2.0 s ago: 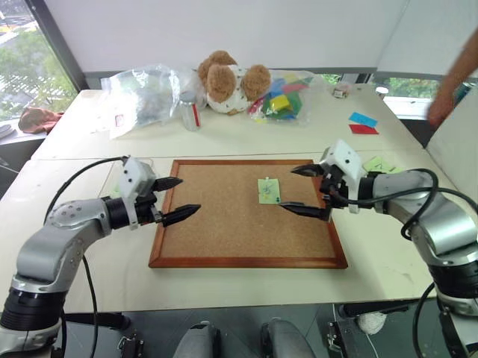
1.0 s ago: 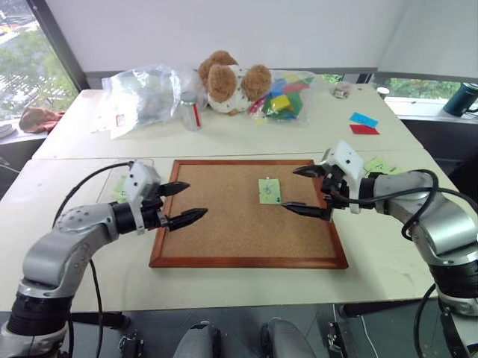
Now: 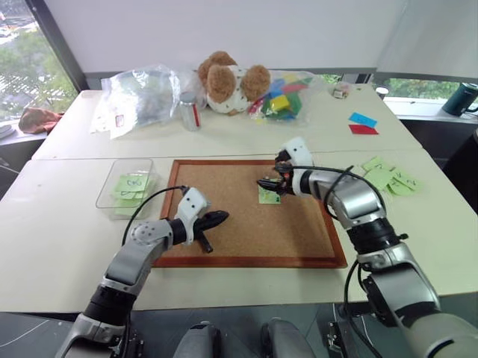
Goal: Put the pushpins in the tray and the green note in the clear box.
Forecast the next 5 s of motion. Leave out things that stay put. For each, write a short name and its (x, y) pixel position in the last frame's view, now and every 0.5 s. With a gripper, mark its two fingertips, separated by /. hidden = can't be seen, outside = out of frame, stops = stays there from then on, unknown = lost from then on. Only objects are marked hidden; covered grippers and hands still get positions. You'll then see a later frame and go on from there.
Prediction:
white pushpin: (267, 179) hidden hidden hidden hidden (325, 175) hidden hidden hidden hidden (325, 175)
right gripper: (268, 177)/(256, 181) (283, 166)/(276, 172) (303, 158)/(298, 162) (323, 150)/(320, 151) (328, 175)/(326, 177) (327, 172)/(317, 178) (297, 184)/(288, 192) (280, 192)/(272, 200) (275, 195)/(270, 201) (287, 191)/(284, 193) (318, 175)/(316, 177)

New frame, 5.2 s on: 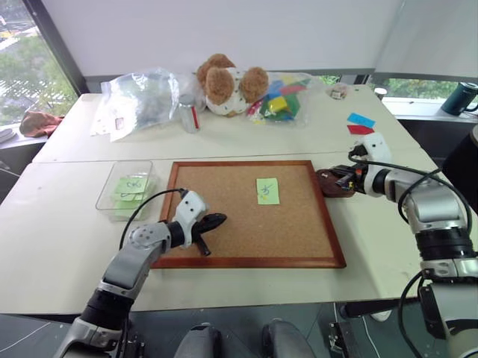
right gripper: (331, 169)/(329, 171) (336, 174)/(327, 180) (344, 172)/(322, 184) (325, 170)/(304, 185) (285, 173)/(268, 192) (270, 187)/(256, 205) (263, 195)/(260, 200) (262, 181)/(260, 183) (298, 175)/(296, 178) (337, 173)/(331, 177) (345, 173)/(324, 182)

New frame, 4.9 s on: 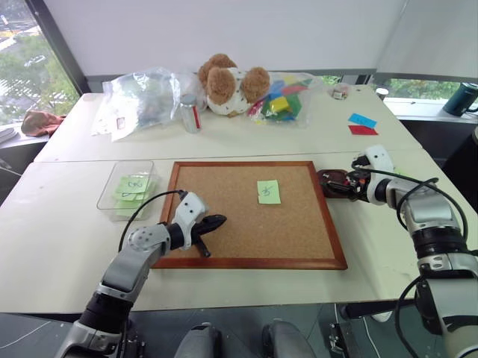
green paper note: (269, 192) (269, 192) (269, 192) (269, 192) (267, 191) (265, 191) (263, 193) (255, 198) (252, 201) (249, 206) (247, 207)
left gripper: (226, 217)/(227, 219) (226, 217)/(227, 219) (227, 217)/(228, 219) (226, 217)/(227, 219) (225, 217)/(226, 219) (225, 217)/(226, 219) (225, 213)/(226, 216) (225, 199)/(226, 202) (233, 200)/(234, 202) (239, 201)/(240, 204) (228, 182)/(227, 206)
right gripper: (344, 175)/(323, 183) (347, 169)/(325, 178) (294, 169)/(273, 186) (278, 185)/(258, 199) (272, 187)/(259, 197) (265, 192)/(262, 194) (265, 194)/(262, 197) (258, 196)/(256, 199) (254, 201)/(253, 204) (251, 204)/(249, 207) (250, 203)/(248, 206)

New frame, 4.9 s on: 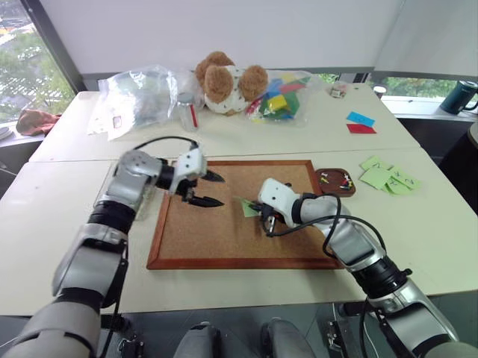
green paper note: (247, 207) (247, 207) (243, 207) (239, 204) (236, 196) (230, 178) (175, 148) (109, 142) (121, 165) (133, 178) (133, 180)
left gripper: (225, 181)/(224, 204) (239, 188)/(239, 211) (245, 194)/(244, 217) (247, 204)/(246, 211) (251, 200)/(250, 203) (247, 180)/(247, 183) (187, 146)/(188, 149) (116, 141)/(119, 143) (116, 161)/(127, 158) (115, 152)/(142, 143) (122, 129)/(155, 126)
right gripper: (250, 204)/(249, 207) (248, 203)/(247, 206) (244, 202)/(242, 205) (241, 202)/(239, 204) (235, 195)/(234, 200) (245, 163)/(239, 190) (266, 142)/(257, 168) (268, 156)/(260, 180) (266, 157)/(258, 182) (272, 160)/(263, 184) (279, 162)/(271, 186)

